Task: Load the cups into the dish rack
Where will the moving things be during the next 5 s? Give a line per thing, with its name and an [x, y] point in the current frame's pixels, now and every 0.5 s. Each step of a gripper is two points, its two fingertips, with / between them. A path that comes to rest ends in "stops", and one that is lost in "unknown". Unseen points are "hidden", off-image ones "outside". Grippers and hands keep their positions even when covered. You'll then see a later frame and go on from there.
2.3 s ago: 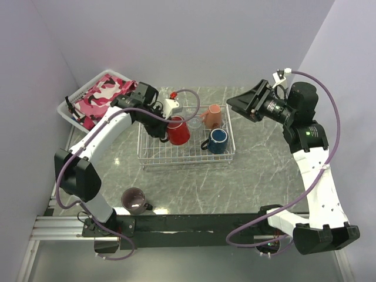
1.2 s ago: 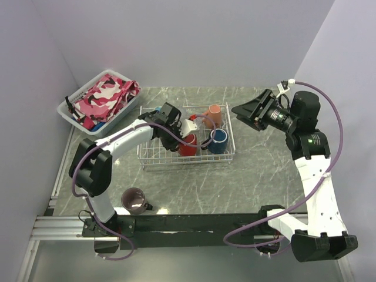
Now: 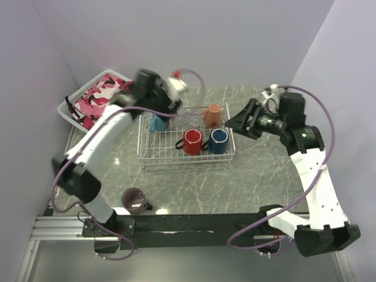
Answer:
mauve mug with black handle: [135, 200] [135, 200] [135, 200] [135, 200] [134, 200] [138, 197] [196, 108] [184, 87] [177, 73] [175, 69] [176, 66]
robot's left gripper: [169, 105]/[176, 116] [115, 98]/[129, 104] [109, 111]/[124, 117] [98, 116]/[113, 118] [96, 117]/[110, 118] [95, 110]/[110, 111] [113, 76]/[121, 78] [161, 102]/[162, 103] [164, 98]/[167, 98] [177, 91]/[181, 86] [184, 87]/[186, 80]
robot's right gripper: [225, 124]/[233, 130] [167, 161]/[185, 155] [148, 198]/[162, 187] [136, 197]/[148, 189] [135, 196]/[144, 188] [144, 193]/[145, 191] [194, 111]/[196, 111] [181, 90]/[181, 91] [171, 72]/[171, 74] [168, 76]/[169, 78] [170, 69]/[171, 70]

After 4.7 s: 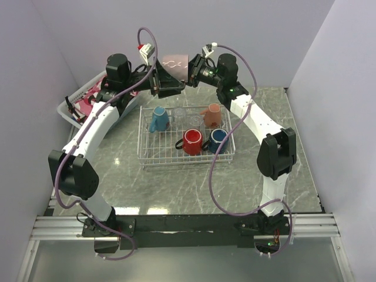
mauve mug with black handle: [175, 69] [176, 65] [176, 62] [133, 52] [147, 91] [158, 143] [163, 142] [170, 135] [169, 138] [168, 141] [168, 144]
robot's left gripper: [181, 91]/[184, 85] [183, 86]/[185, 79] [180, 79]/[180, 78] [147, 71]/[147, 70] [144, 103]/[146, 104] [150, 142]/[152, 144] [154, 140]/[155, 141] [162, 129]/[164, 130] [162, 138]/[163, 139] [154, 149]/[156, 150] [155, 148]/[157, 152]
robot's right gripper: [169, 74]/[169, 75] [170, 68]/[170, 70] [170, 66]/[170, 68] [176, 90]/[180, 94] [206, 99]/[210, 102] [218, 109]/[224, 113] [220, 112]/[226, 116] [220, 116]/[226, 119] [220, 121]/[225, 124] stops

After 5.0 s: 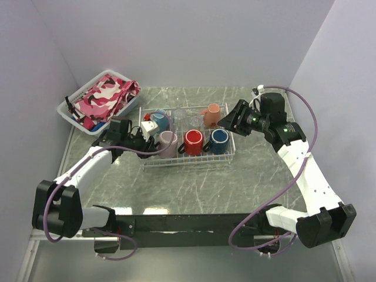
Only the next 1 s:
robot's left gripper: [155, 148]/[157, 152] [153, 148]/[158, 153] [151, 115]/[162, 123]
robot's right gripper: [219, 123]/[225, 127] [219, 123]/[226, 128] [200, 132]/[219, 133]

